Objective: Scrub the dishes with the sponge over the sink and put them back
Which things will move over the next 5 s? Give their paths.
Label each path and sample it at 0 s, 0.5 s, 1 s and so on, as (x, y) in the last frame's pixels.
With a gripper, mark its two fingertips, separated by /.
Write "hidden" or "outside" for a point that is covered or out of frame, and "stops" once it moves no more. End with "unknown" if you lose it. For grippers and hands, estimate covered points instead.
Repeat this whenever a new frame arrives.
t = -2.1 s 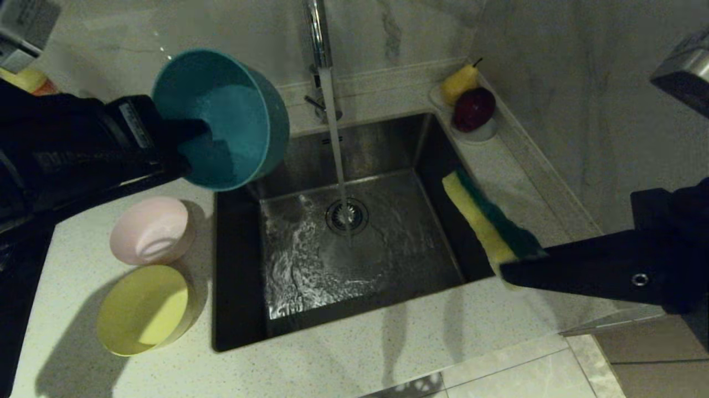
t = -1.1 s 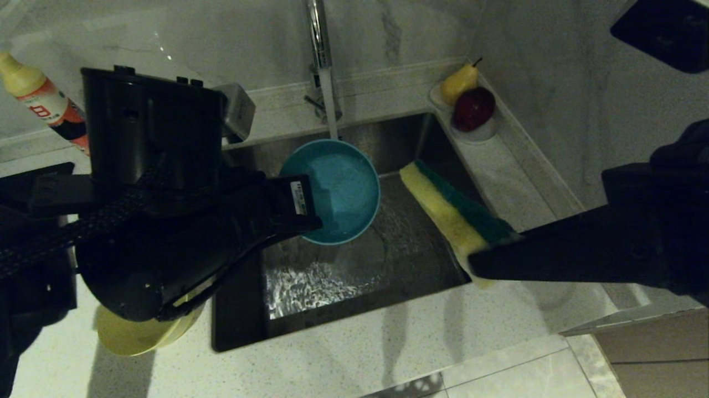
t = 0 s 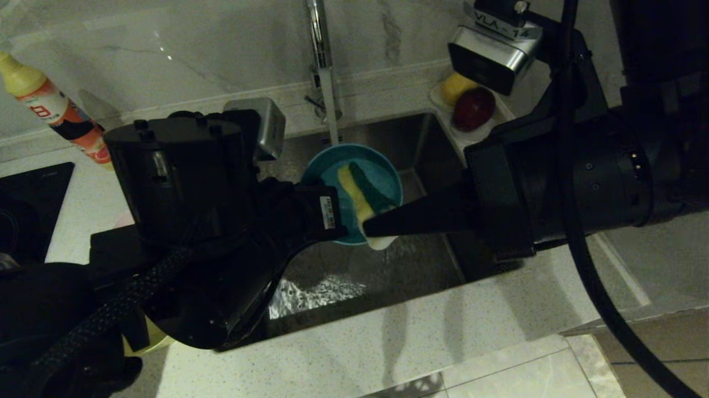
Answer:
teal bowl: (351, 195) (344, 194) (340, 192) (340, 194) (339, 196) (338, 197) (338, 196) (338, 188) (338, 184) (338, 185) (338, 189)
yellow and green sponge: (369, 205) (363, 196) (359, 190) (357, 193) (355, 195) (359, 190) (360, 192) (352, 214) (345, 223) (354, 206) (351, 193)
robot's left gripper: (314, 184)/(317, 184) (307, 183)/(309, 183) (305, 182)/(307, 182) (304, 185)/(307, 185) (304, 186)/(307, 185) (304, 190)/(306, 189) (302, 185)/(304, 185) (302, 179)/(305, 179) stops
robot's right gripper: (367, 231)/(368, 231) (358, 223)/(359, 223) (353, 213)/(354, 213) (350, 217)/(351, 217) (346, 221)/(347, 221) (355, 190)/(357, 190) (365, 217)/(366, 217) (348, 240)/(349, 240) (331, 255)/(333, 255) (349, 231)/(351, 230) (371, 191)/(372, 191)

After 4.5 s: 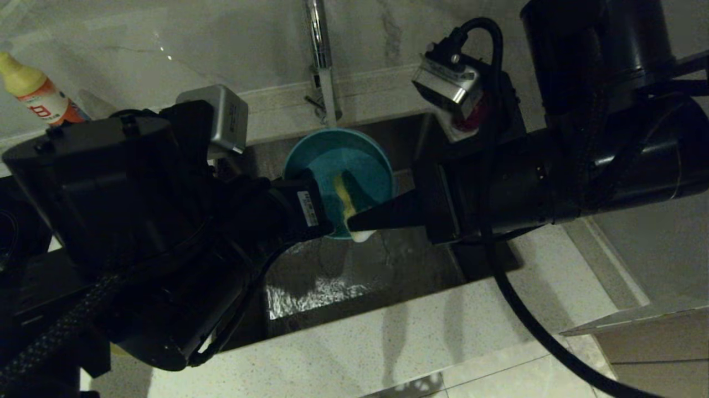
teal bowl: (338, 185) (338, 190) (338, 195) (337, 197) (333, 194) (329, 191) (328, 188) (321, 193) (315, 198) (315, 210) (311, 199)
yellow and green sponge: (354, 205) (350, 193) (346, 181) (345, 182) (352, 200) (348, 216) (336, 230) (368, 180) (400, 130) (465, 109) (525, 113)
robot's left gripper: (302, 175)/(304, 175) (301, 179)/(303, 179) (302, 185)/(305, 185) (303, 187)/(305, 187) (298, 185)/(301, 185) (295, 182)/(297, 182) (293, 180)/(296, 179) (289, 186)/(291, 186) (281, 191)/(284, 191) (289, 215)/(291, 215) (287, 213)/(289, 212)
robot's right gripper: (352, 228)/(354, 227) (370, 187)/(372, 187) (344, 178)/(345, 178) (329, 196)/(331, 196) (354, 220)/(355, 220) (339, 248)/(340, 248) (329, 258)/(330, 258) (353, 194)/(355, 194) (392, 141)/(393, 141) (465, 137)/(465, 138) (532, 132)/(532, 132)

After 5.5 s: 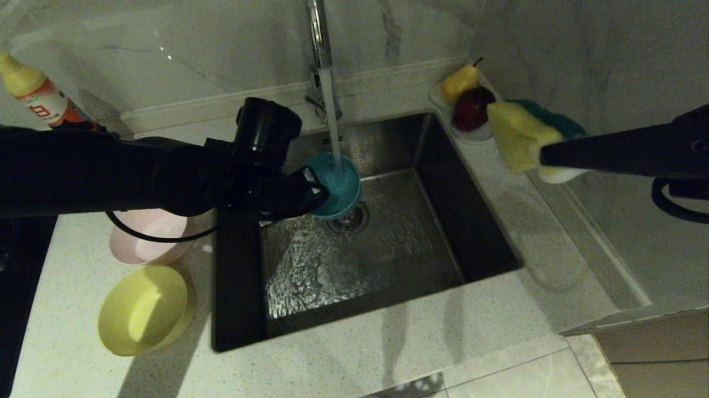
teal bowl: (329, 186) (330, 185) (322, 174) (303, 149) (284, 123) (254, 99) (225, 75) (217, 95) (224, 145) (167, 144) (103, 157)
yellow and green sponge: (537, 140) (535, 144) (530, 151) (524, 164) (518, 177) (512, 180) (506, 182) (505, 187) (506, 192) (513, 208) (520, 222)
robot's left gripper: (305, 201)/(307, 200) (308, 201)/(309, 200) (304, 200)/(306, 199) (286, 186)/(288, 185) (255, 130)/(257, 130) (217, 81)/(219, 81) (191, 64)/(194, 64) (188, 73)/(190, 73) (197, 140)/(199, 140) (146, 164)/(149, 163) (69, 185)/(71, 184)
robot's right gripper: (543, 161)/(543, 161) (538, 172)/(538, 172) (537, 166)/(537, 166) (532, 183)/(532, 183) (523, 198)/(523, 198) (510, 206)/(510, 206) (510, 206)/(510, 206) (510, 205)/(510, 205) (510, 213)/(510, 213) (521, 219)/(521, 219) (525, 242)/(525, 242)

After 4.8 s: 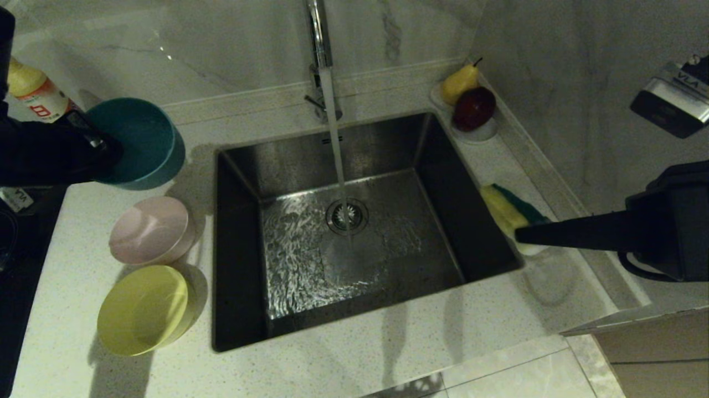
teal bowl: (133, 144) (59, 177) (36, 196) (17, 214) (2, 228) (3, 229) (2, 229) (2, 227) (2, 227) hidden hidden
yellow and green sponge: (516, 218) (527, 229) (527, 235) (526, 240) (525, 244) (523, 246) (519, 249) (523, 248) (532, 247) stops
robot's left gripper: (103, 175)/(105, 173) (33, 215)/(35, 213) outside outside outside outside outside outside outside outside (38, 239)/(54, 229)
robot's right gripper: (521, 238)/(521, 238) (532, 250)/(533, 250) (534, 254)/(534, 254) (533, 263)/(533, 263) (532, 267)/(532, 267) (531, 268)/(531, 267) (524, 270)/(525, 269) (530, 269)/(530, 269) (539, 273)/(539, 272) (537, 273)/(537, 273) (545, 268)/(545, 268)

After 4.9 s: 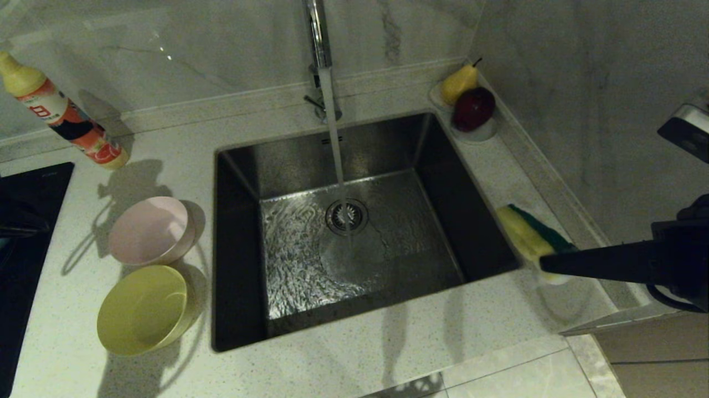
pink bowl: (153, 231) (153, 231) (153, 231) (153, 231) (153, 231) (139, 232) (117, 206) (109, 156) (177, 122) (282, 134) (332, 161)
yellow and green sponge: (536, 242) (537, 254) (536, 260) (540, 262) (545, 261) (546, 263) (548, 260) (548, 264) (547, 268) (548, 270) (553, 273)
robot's left gripper: (30, 231)/(39, 226) (60, 263)/(103, 237) (79, 275)/(131, 242) (88, 281)/(145, 248) (98, 279)/(141, 254) (113, 256)/(114, 255) (87, 234)/(88, 233) (81, 185)/(82, 184) (149, 145)/(150, 144) (261, 151)/(261, 150) (303, 177)/(303, 176)
robot's right gripper: (544, 266)/(544, 266) (543, 278)/(543, 278) (543, 285)/(544, 285) (548, 285)/(548, 285) (552, 285)/(552, 284) (552, 287)/(552, 287) (556, 283)/(556, 283) (555, 288)/(555, 287) (553, 294)/(553, 294) (556, 295)/(556, 294) (562, 298)/(562, 298)

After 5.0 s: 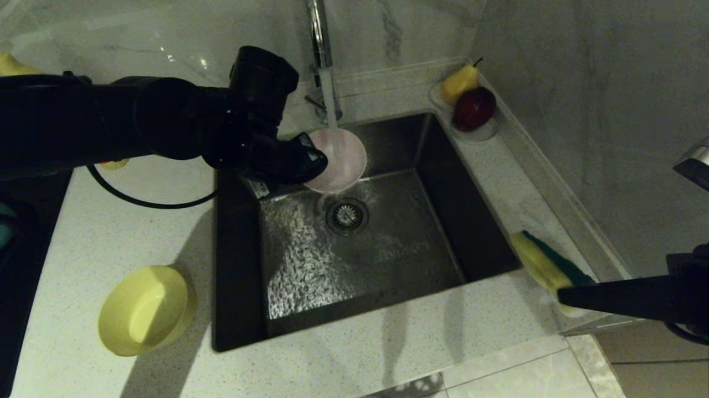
pink bowl: (332, 161) (333, 169) (330, 173) (318, 163) (283, 130) (249, 97) (245, 121) (256, 174) (267, 227) (279, 234) (288, 227)
yellow and green sponge: (553, 273) (554, 273) (552, 277) (554, 283) (560, 294) (566, 305) (566, 309) (562, 311) (558, 312) (486, 307) (427, 298)
robot's left gripper: (303, 177)/(303, 176) (304, 184)/(304, 184) (301, 193)/(301, 193) (290, 183)/(290, 182) (249, 176)/(250, 176) (209, 109)/(210, 109) (193, 70)/(194, 69) (188, 80)/(189, 80) (238, 214)/(239, 214) (250, 235)/(251, 235) (267, 220)/(268, 220)
robot's right gripper: (562, 298)/(562, 298) (563, 299)/(563, 298) (560, 305)/(560, 304) (561, 307)/(561, 307) (569, 319)/(569, 318) (577, 338)/(577, 338) (569, 343)/(569, 343) (569, 337)/(569, 337) (582, 341)/(581, 340) (516, 376)/(516, 374) (388, 323)/(389, 322)

